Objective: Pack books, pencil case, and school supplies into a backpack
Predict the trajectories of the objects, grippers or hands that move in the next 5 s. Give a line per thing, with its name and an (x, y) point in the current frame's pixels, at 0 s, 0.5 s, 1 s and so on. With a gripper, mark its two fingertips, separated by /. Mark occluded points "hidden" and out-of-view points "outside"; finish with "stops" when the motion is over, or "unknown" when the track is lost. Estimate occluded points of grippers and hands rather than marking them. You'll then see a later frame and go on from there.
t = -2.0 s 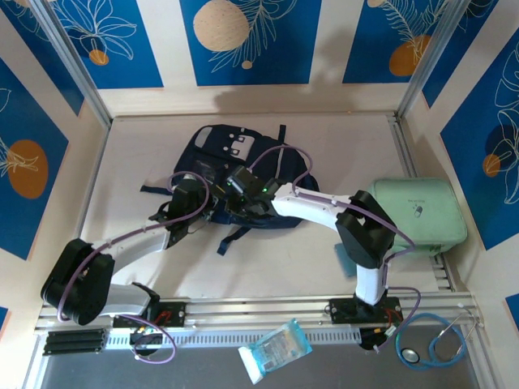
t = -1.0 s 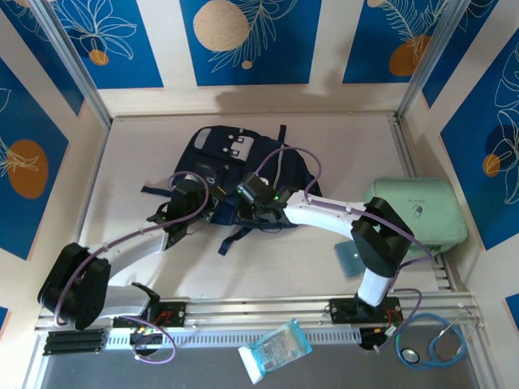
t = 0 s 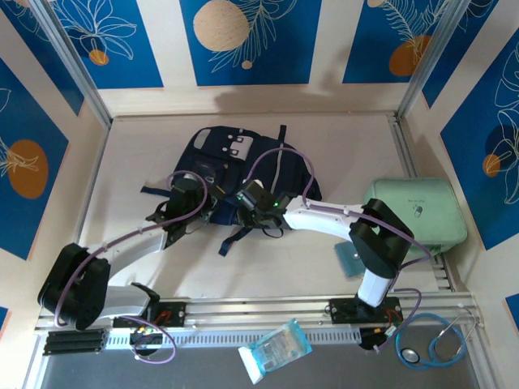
navy blue backpack: (242, 179) (238, 177) (234, 175) (234, 175) (234, 175) (234, 175) (234, 175) (234, 174) (234, 174) (233, 173) (212, 170)
left gripper: (212, 205)/(210, 208) (210, 206)/(209, 209) (209, 206)/(207, 210) (208, 206)/(207, 210) (208, 206)/(207, 209) (208, 206)/(207, 209) (207, 206)/(205, 209) (205, 207)/(204, 210) (205, 207)/(204, 210) (203, 204)/(201, 207) (188, 197)/(186, 201)
right gripper: (240, 211)/(242, 216) (242, 208)/(246, 217) (244, 205)/(249, 219) (240, 205)/(245, 218) (235, 206)/(240, 218) (235, 209)/(238, 216) (238, 210)/(240, 214) (257, 211)/(259, 215) (259, 210)/(261, 213) (268, 203)/(270, 207) (236, 194)/(240, 208)

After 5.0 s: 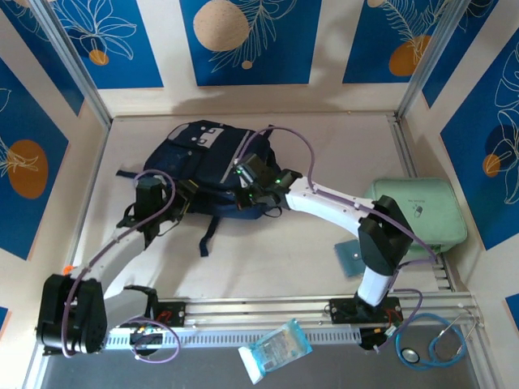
navy blue backpack: (212, 170) (206, 173) (206, 173) (206, 173) (207, 173) (227, 177) (235, 180) stops
left gripper: (188, 197)/(186, 201) (191, 195)/(187, 209) (194, 196)/(190, 208) (192, 202)/(190, 206) (191, 204)/(189, 207) (197, 203)/(195, 207) (194, 186)/(187, 197) (199, 193)/(192, 207) (204, 200)/(198, 217) (204, 203)/(197, 220) (204, 205)/(198, 220)
right gripper: (236, 194)/(240, 208) (215, 199)/(222, 213) (214, 200)/(222, 214) (235, 204)/(238, 210) (253, 193)/(255, 197) (253, 217)/(255, 222) (221, 211)/(230, 224) (218, 210)/(228, 221) stops

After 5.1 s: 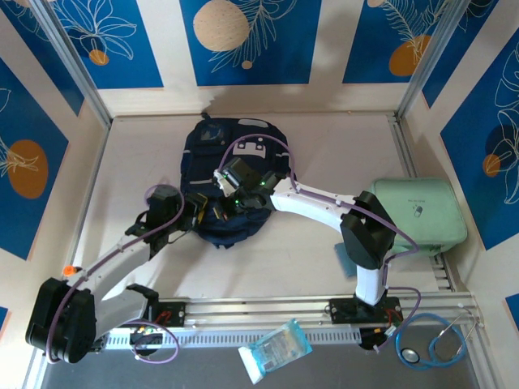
navy blue backpack: (233, 178) (233, 178) (232, 177) (231, 176) (224, 175) (217, 175) (213, 174) (214, 174) (217, 175) (220, 176) (223, 176)
left gripper: (204, 205)/(199, 220) (202, 208)/(199, 214) (199, 208)/(197, 212) (196, 207)/(193, 212) (192, 205)/(185, 216) (188, 202)/(176, 220) (185, 202)/(172, 223) (188, 203)/(176, 221) (193, 203)/(184, 218) (199, 204)/(192, 215) (204, 205)/(199, 213)
right gripper: (215, 208)/(225, 219) (218, 212)/(226, 224) (240, 210)/(246, 220) (257, 208)/(262, 217) (237, 210)/(244, 220) (216, 212)/(226, 222) (204, 213)/(215, 224) (210, 210)/(220, 220) (225, 202)/(234, 212) (240, 194)/(247, 203) (250, 186)/(255, 196)

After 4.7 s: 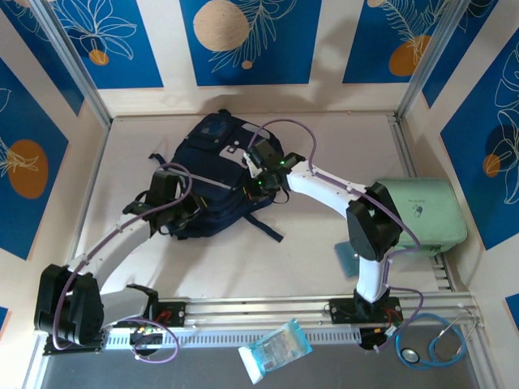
navy blue backpack: (221, 176) (224, 177) (226, 177) (227, 178) (227, 179) (227, 179) (227, 179) (227, 179) (230, 177) stops
left gripper: (201, 204)/(195, 213) (205, 206)/(201, 213) (209, 208)/(206, 212) (211, 209)/(208, 213) (211, 209)/(208, 213) (211, 209)/(208, 213) (211, 209)/(208, 213) (211, 209)/(208, 213) (212, 208)/(210, 212) (213, 208)/(210, 213) (212, 213)/(210, 217)
right gripper: (247, 191)/(252, 199) (252, 183)/(257, 193) (257, 175)/(261, 187) (257, 177)/(263, 189) (255, 185)/(264, 196) (254, 190)/(264, 201) (253, 195)/(263, 204) (253, 199)/(261, 205) (259, 195)/(263, 199) (260, 195)/(263, 199) (253, 208)/(257, 212)

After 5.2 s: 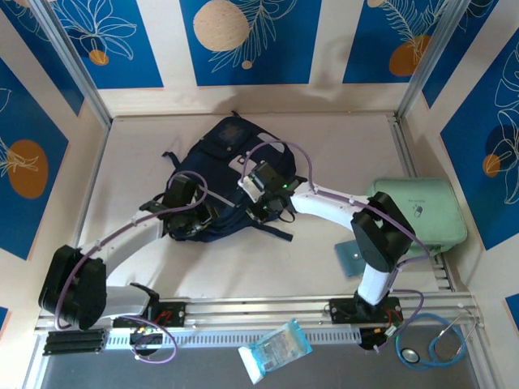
navy blue backpack: (232, 179) (237, 177) (238, 177) (238, 177) (238, 172) stops
left gripper: (212, 215)/(209, 219) (214, 211)/(211, 216) (227, 196)/(224, 208) (266, 193)/(254, 210) (252, 190)/(242, 206) (245, 190)/(237, 205) (244, 190)/(236, 205) (242, 190)/(235, 206) (229, 188)/(220, 204) (215, 187)/(206, 201) (204, 184)/(192, 199)
right gripper: (251, 213)/(255, 217) (249, 220)/(257, 229) (263, 192)/(270, 202) (275, 191)/(279, 200) (271, 177)/(275, 182) (268, 172)/(271, 177) (265, 172)/(269, 177) (263, 171)/(266, 177) (257, 178)/(261, 186) (251, 185)/(256, 195) (247, 190)/(252, 203)

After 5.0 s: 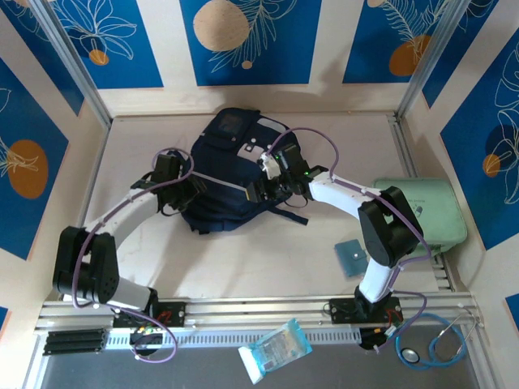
navy blue backpack: (238, 169) (238, 169) (240, 168) (240, 168) (241, 168) (245, 168) (250, 169) (257, 169) stops
left gripper: (204, 184)/(192, 199) (206, 185)/(191, 203) (202, 182)/(191, 197) (199, 185)/(196, 189) (200, 185)/(197, 189) (202, 185)/(199, 189) (206, 185)/(202, 189) (212, 186)/(208, 190) (217, 189)/(213, 193) (223, 185)/(210, 202) (254, 202)/(247, 217)
right gripper: (247, 190)/(252, 203) (248, 191)/(254, 203) (244, 190)/(250, 203) (245, 202)/(253, 213) (249, 199)/(258, 211) (243, 206)/(252, 219) (242, 209)/(250, 221) (264, 190)/(266, 202) (263, 193)/(273, 203) (264, 194)/(271, 202) (264, 188)/(268, 194)

